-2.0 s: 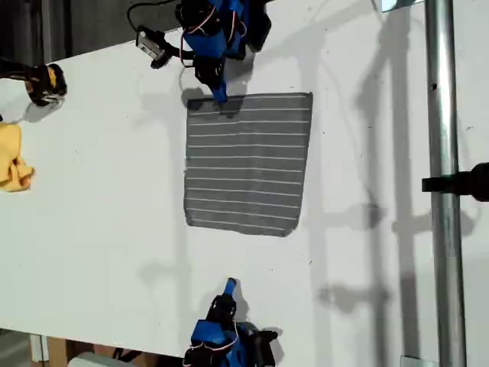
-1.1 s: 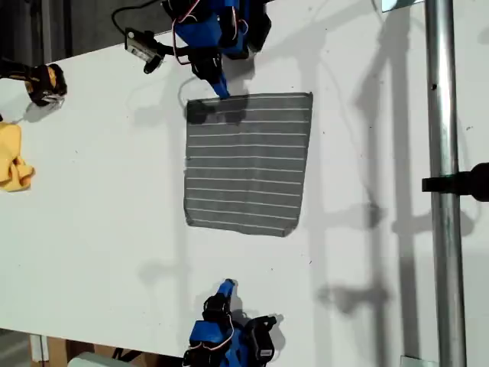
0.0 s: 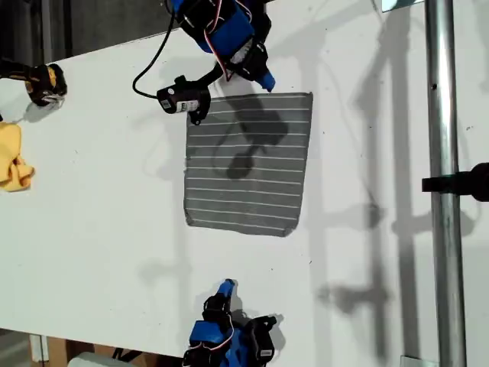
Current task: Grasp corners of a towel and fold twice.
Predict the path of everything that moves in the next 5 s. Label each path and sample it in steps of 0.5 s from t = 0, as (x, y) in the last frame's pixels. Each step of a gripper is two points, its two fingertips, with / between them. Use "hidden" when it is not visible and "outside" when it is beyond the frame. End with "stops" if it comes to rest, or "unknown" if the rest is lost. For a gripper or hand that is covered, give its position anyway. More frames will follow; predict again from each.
robot's left gripper: (231, 280)/(231, 280) (231, 280)/(231, 280) (231, 280)/(231, 280) (232, 280)/(232, 280) (232, 280)/(232, 280) (232, 280)/(232, 280) (232, 280)/(232, 280) (232, 278)/(232, 278) (234, 258)/(234, 258) (242, 235)/(242, 235) (250, 227)/(252, 226)
robot's right gripper: (264, 87)/(264, 87) (270, 90)/(287, 100) (270, 90)/(292, 104) (286, 95)/(306, 109) (289, 95)/(307, 108) (286, 98)/(298, 108) (286, 99)/(287, 100) (286, 102)/(286, 102) stops

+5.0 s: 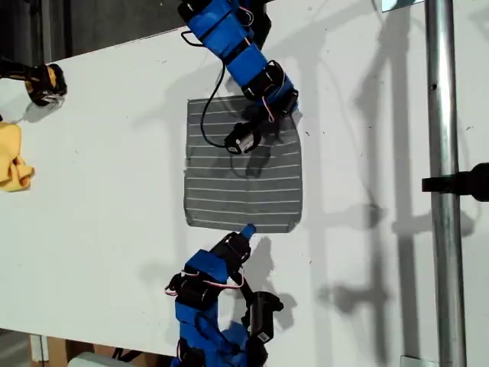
gray striped towel: (243, 164) (243, 164) (243, 164) (243, 164) (238, 164) (239, 165) (253, 167) (239, 166) (225, 166) (211, 164) (213, 165)
robot's left gripper: (250, 227)/(252, 226) (263, 228)/(286, 218) (276, 223)/(298, 212) (280, 222)/(297, 213) (281, 224)/(282, 223) (279, 225)/(279, 224) (284, 225)/(284, 225) (248, 222)/(248, 221) (206, 221)/(207, 221) (190, 217)/(190, 217) (186, 218)/(186, 218)
robot's right gripper: (283, 103)/(284, 104) (283, 103)/(283, 104) (283, 103)/(283, 104) (283, 103)/(283, 104) (283, 102)/(283, 103) (282, 106)/(283, 106) (296, 116)/(297, 116) (251, 116)/(251, 116) (208, 109)/(208, 109) (190, 102)/(190, 102) (180, 99)/(180, 100)

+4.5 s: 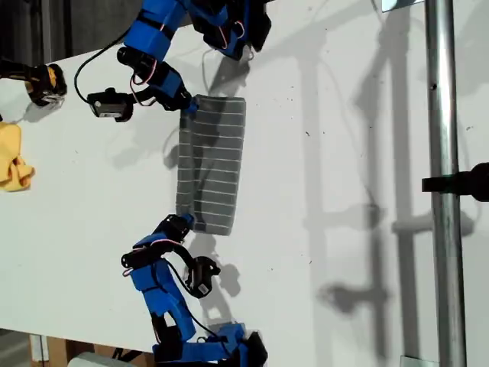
gray striped towel: (210, 164) (213, 165) (216, 166) (219, 166) stops
robot's left gripper: (189, 217)/(189, 217) (186, 219)/(187, 218) (204, 222)/(205, 222) (217, 224)/(218, 223) (225, 224)/(225, 224) (226, 232)/(236, 220) (209, 243)/(223, 224) (204, 271)/(213, 252) (218, 281)/(221, 275) (233, 276)/(236, 272) (235, 276)/(237, 272)
robot's right gripper: (189, 102)/(190, 102) (181, 100)/(181, 100) (211, 100)/(212, 100) (225, 97)/(226, 97) (232, 97)/(232, 97) (230, 91)/(232, 96) (215, 80)/(219, 95) (207, 69)/(204, 83) (225, 68)/(221, 80) (228, 69)/(223, 90) (224, 80)/(222, 108)

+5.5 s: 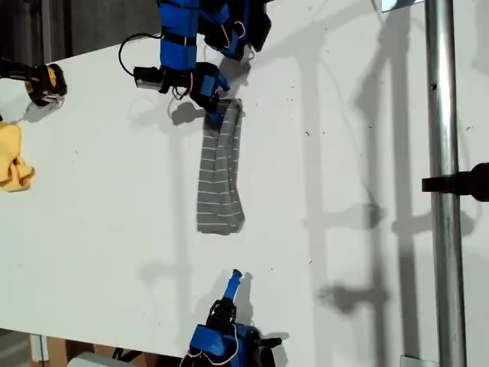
gray striped towel: (220, 168) (221, 176) (223, 171) (224, 154) (222, 154) (219, 173) (210, 184) (189, 167) (180, 136) (167, 192) (157, 144)
robot's right gripper: (226, 86)/(223, 112) (227, 103)/(226, 124) (224, 116)/(224, 117) (218, 88)/(217, 89) (209, 117)/(209, 117) (197, 158)/(197, 158) (198, 173)/(198, 173) (121, 137)/(120, 137) (156, 134)/(156, 134) (140, 198)/(140, 198) (129, 139)/(128, 139)

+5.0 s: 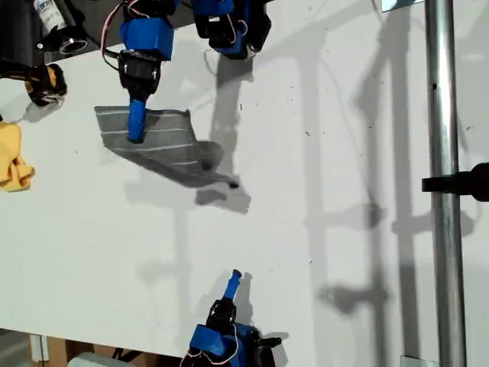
gray striped towel: (157, 144) (164, 164) (171, 184) (181, 201) (219, 177) (245, 165) (243, 179) stops
robot's right gripper: (129, 139)/(128, 139) (172, 179)/(171, 180) (142, 200)/(142, 200) (151, 188)/(151, 188) (220, 112)/(220, 112) (229, 163)/(229, 163) (210, 203)/(212, 217) (160, 164)/(160, 167) (206, 111)/(204, 114) (224, 94)/(223, 97) (224, 94)/(224, 97)

